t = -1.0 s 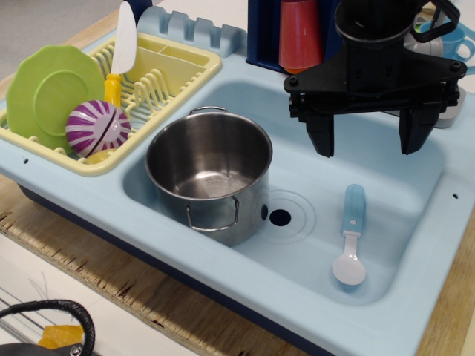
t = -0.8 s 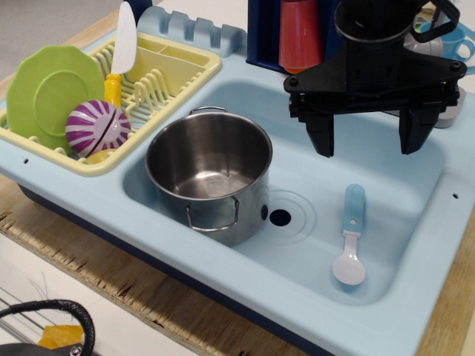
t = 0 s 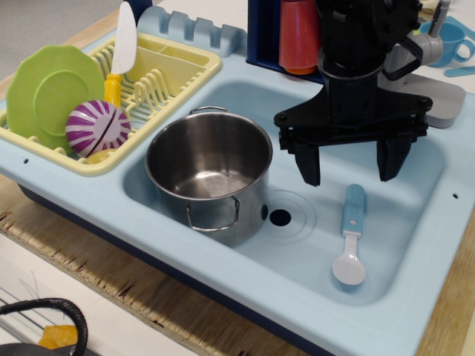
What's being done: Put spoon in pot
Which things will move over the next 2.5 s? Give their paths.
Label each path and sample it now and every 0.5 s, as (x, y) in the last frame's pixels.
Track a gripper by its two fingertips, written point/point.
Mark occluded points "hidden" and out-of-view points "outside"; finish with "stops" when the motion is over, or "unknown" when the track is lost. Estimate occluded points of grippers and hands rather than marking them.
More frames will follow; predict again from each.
white spoon with blue handle: (351, 235) (351, 235) (351, 235) (352, 238) (354, 241) (353, 218)
black robot gripper: (315, 185)/(384, 180) (317, 196)/(385, 194) (320, 208)/(386, 207) (325, 209)/(375, 208) (331, 210)/(364, 210) (329, 183)/(357, 183)

